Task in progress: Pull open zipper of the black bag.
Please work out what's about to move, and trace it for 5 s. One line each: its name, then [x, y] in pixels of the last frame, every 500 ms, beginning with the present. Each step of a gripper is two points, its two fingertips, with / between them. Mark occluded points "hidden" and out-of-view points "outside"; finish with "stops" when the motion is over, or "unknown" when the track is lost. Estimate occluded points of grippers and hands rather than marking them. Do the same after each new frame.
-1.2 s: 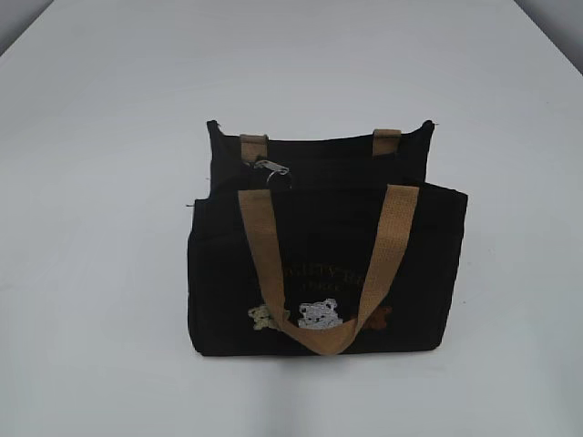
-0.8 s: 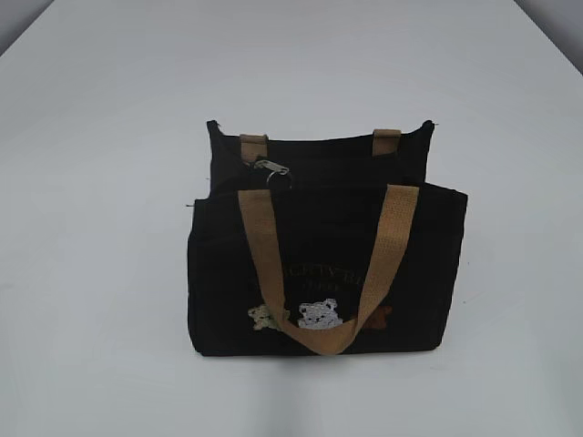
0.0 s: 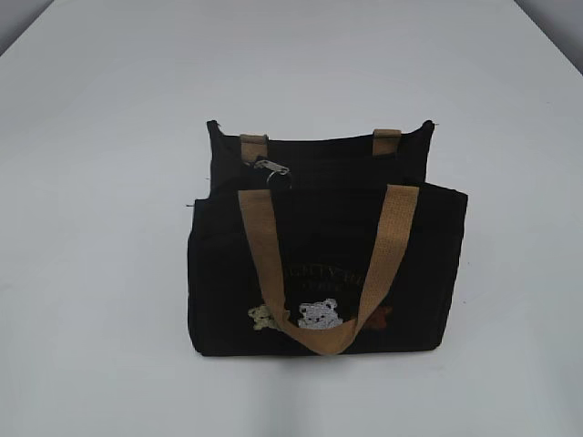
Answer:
robot's left gripper: outside outside outside/[11, 168] [159, 140]/[185, 110] [223, 169]/[252, 148] [250, 150]/[252, 149] [254, 146]/[256, 145] stops
robot's right gripper: outside outside outside outside [434, 122]/[481, 74] [279, 135]/[301, 94] [271, 154]/[286, 124] [265, 177]/[278, 147] [273, 184]/[282, 157] [297, 170]/[300, 164] [390, 149]/[393, 143]

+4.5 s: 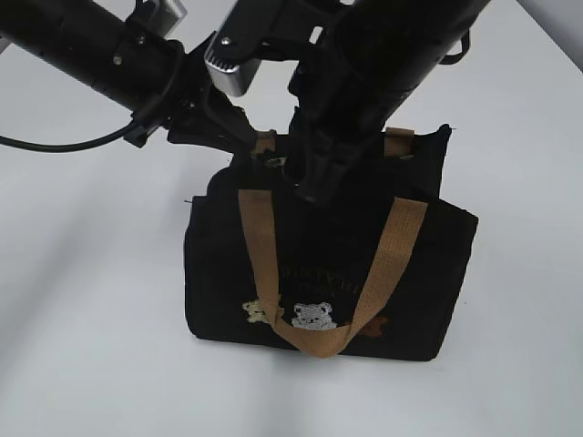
robot's left gripper: [254, 148]/[256, 147] [257, 145]/[259, 144] [255, 148]/[257, 147] [236, 149]/[252, 140] outside/[28, 136] outside stops
robot's right gripper: [297, 171]/[299, 164] [384, 150]/[387, 144] [502, 152]/[506, 148] [478, 166]/[508, 150] outside outside outside stops

